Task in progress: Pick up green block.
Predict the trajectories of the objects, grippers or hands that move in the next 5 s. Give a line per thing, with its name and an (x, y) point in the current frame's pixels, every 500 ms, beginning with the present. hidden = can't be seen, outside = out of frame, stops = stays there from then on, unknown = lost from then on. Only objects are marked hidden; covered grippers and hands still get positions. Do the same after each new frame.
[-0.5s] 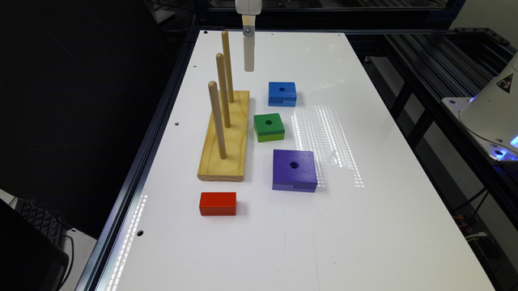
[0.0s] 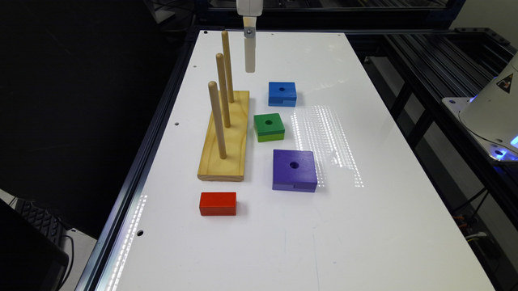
gripper: (253, 56) (254, 58) (256, 61) (270, 63) (280, 62) (279, 63) (276, 72) (273, 81) (271, 97) (269, 99) (268, 113)

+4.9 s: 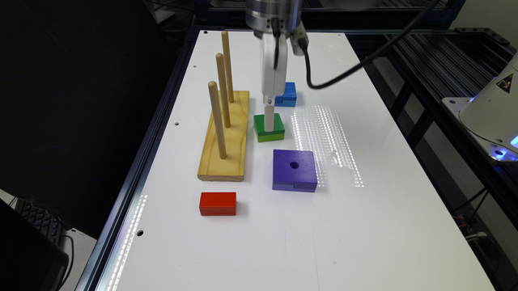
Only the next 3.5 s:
gripper: (269, 108) (268, 114) (268, 122) (268, 123) stops

